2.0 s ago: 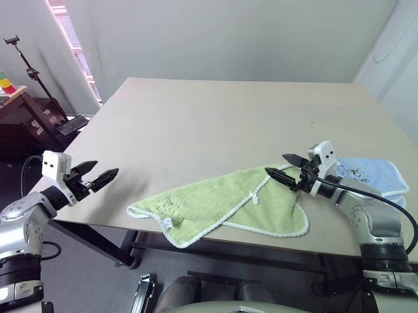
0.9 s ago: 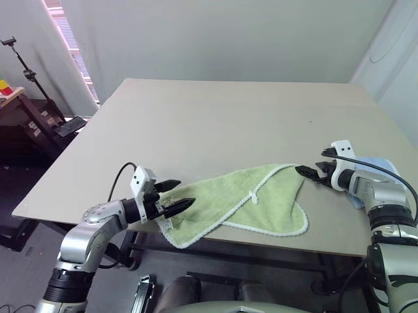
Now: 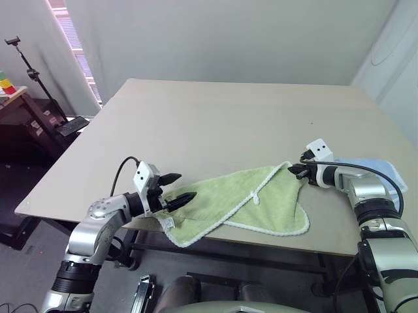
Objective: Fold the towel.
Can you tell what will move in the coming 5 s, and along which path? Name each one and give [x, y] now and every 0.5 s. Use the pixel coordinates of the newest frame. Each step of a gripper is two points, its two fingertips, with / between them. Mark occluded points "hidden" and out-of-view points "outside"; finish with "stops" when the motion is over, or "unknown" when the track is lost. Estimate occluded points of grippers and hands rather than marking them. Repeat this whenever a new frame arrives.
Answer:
green towel: [226, 203] [234, 194] [238, 176] [243, 158] [245, 150] [247, 149] [252, 151] [256, 150] [257, 148] [251, 151] [236, 130]
left gripper: [182, 175]/[197, 192] [181, 177]/[195, 200] [194, 179]/[206, 205] [207, 182]/[217, 209] [218, 185]/[226, 213] [227, 182]/[234, 209] [230, 196]/[237, 222] [237, 199]/[244, 226] [236, 209]/[237, 214] [195, 162]/[196, 165] [159, 100]/[159, 102]
right gripper: [292, 166]/[288, 169] [297, 144]/[295, 147] [291, 113]/[288, 115] [285, 82]/[282, 84] [285, 68]/[283, 71] [293, 66]/[291, 69] [301, 80]/[298, 82] [306, 80]/[303, 82] [310, 78]/[307, 81] [326, 93]/[323, 95] [329, 93]/[326, 95]

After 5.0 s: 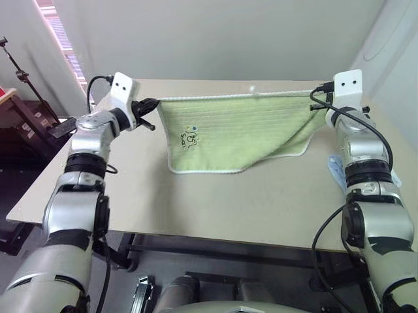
green towel: [236, 130] [234, 112] [225, 124] [219, 158] [214, 188] [217, 195] [220, 196] [222, 191] stops
left gripper: [159, 100]/[159, 102] [145, 76]/[146, 79] [132, 99]/[132, 101] [122, 151]/[122, 154] [113, 196]/[113, 199] [113, 190]/[113, 192] [123, 173]/[124, 175] [141, 160]/[143, 162] [138, 152]/[150, 163] [137, 143]/[152, 159] [170, 155]/[180, 176]
right gripper: [329, 93]/[326, 95] [321, 80]/[318, 83] [312, 105]/[309, 108] [309, 156]/[306, 159] [312, 202]/[308, 205] [306, 202]/[303, 206] [299, 190]/[295, 194] [289, 179]/[286, 182] [292, 176]/[283, 179] [306, 172]/[302, 174] [318, 204]/[320, 218]

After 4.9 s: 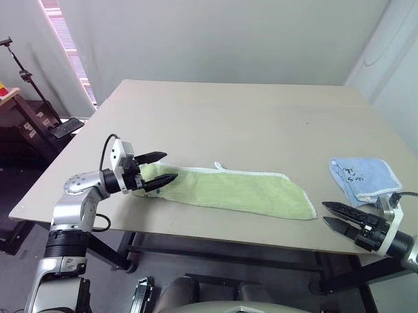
green towel: [222, 190] [222, 190] [227, 191] [258, 198] [273, 201] [259, 198] [245, 195] [238, 195] stops
left gripper: [167, 154]/[178, 175] [177, 159]/[188, 180] [178, 159]/[188, 180] [178, 158]/[189, 178] [178, 156]/[189, 176] [177, 156]/[189, 176] [177, 156]/[189, 177] [176, 157]/[188, 177] [185, 157]/[195, 174] [230, 162]/[232, 169] [253, 188]/[254, 192]
right gripper: [322, 203]/[323, 217] [305, 205]/[309, 220] [302, 199]/[310, 215] [340, 213]/[344, 221] [354, 215]/[356, 218] [313, 209]/[314, 212] [271, 203]/[272, 205] [250, 202]/[249, 206] [256, 181]/[248, 194] [266, 169]/[262, 174] [260, 184]/[258, 186]

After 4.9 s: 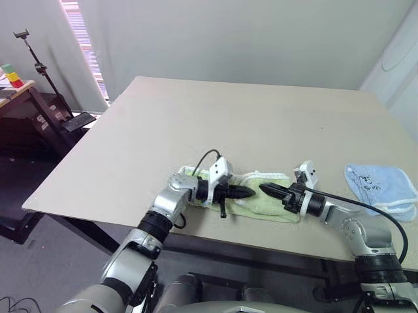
green towel: [236, 196] [235, 195] [233, 195] [233, 195] [233, 195] [234, 195] [236, 195] [237, 196] [236, 195] [241, 194] [251, 194]
left gripper: [255, 191]/[255, 194] [246, 177]/[249, 185] [224, 157]/[231, 174] [206, 168]/[207, 184] [188, 178]/[183, 195] [180, 183]/[171, 201] [186, 185]/[178, 204] [190, 189]/[185, 199] [188, 191]/[186, 195] [205, 194]/[204, 197] [237, 199]/[235, 202]
right gripper: [261, 185]/[259, 186] [257, 184]/[255, 186] [251, 176]/[250, 177] [243, 173]/[242, 175] [235, 170]/[234, 172] [232, 169]/[231, 171] [236, 170]/[235, 172] [239, 171]/[237, 173] [243, 173]/[241, 175] [262, 176]/[261, 178] [291, 179]/[289, 181]

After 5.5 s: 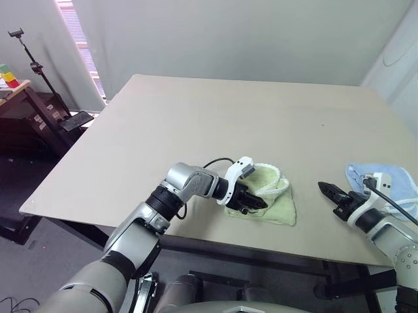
green towel: [261, 194] [262, 194] [261, 193] [261, 194] [259, 196] [257, 194] [258, 194] [262, 194] [267, 194] [271, 194] [270, 192]
left gripper: [268, 205]/[266, 207] [254, 181]/[255, 186] [233, 150]/[239, 160] [235, 164]/[238, 169] [250, 192]/[250, 194] [234, 179]/[237, 185] [221, 179]/[218, 183] [232, 183]/[227, 189] [249, 187]/[243, 197] [266, 191]/[259, 205] [261, 189]/[256, 199]
right gripper: [319, 182]/[318, 184] [301, 169]/[299, 171] [277, 153]/[275, 155] [262, 167]/[261, 169] [261, 196]/[259, 198] [265, 185]/[264, 187] [272, 180]/[263, 186] [284, 182]/[272, 188] [297, 185]/[284, 189] [310, 187]/[296, 190] [310, 188]/[296, 190]

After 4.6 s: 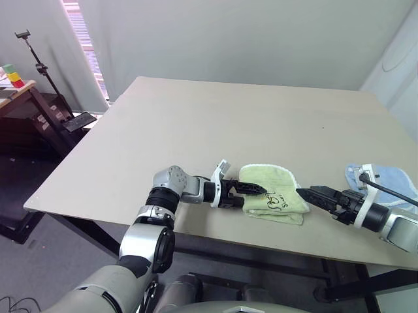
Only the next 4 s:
green towel: [272, 194] [270, 192] [268, 190] [226, 165] [147, 142] [116, 141] [116, 146] stops
left gripper: [267, 191]/[259, 205] [260, 188]/[255, 198] [253, 186]/[250, 191] [215, 159]/[213, 162] [144, 139]/[144, 143] [120, 143]/[121, 148] [123, 146]/[125, 160] [119, 153]/[132, 155] [163, 151]/[175, 171]
right gripper: [310, 187]/[296, 190] [310, 188]/[296, 191] [311, 190]/[297, 191] [306, 188]/[293, 189] [290, 182]/[277, 184] [283, 182]/[270, 186] [283, 184]/[270, 189] [286, 170]/[272, 179] [281, 158]/[266, 172]

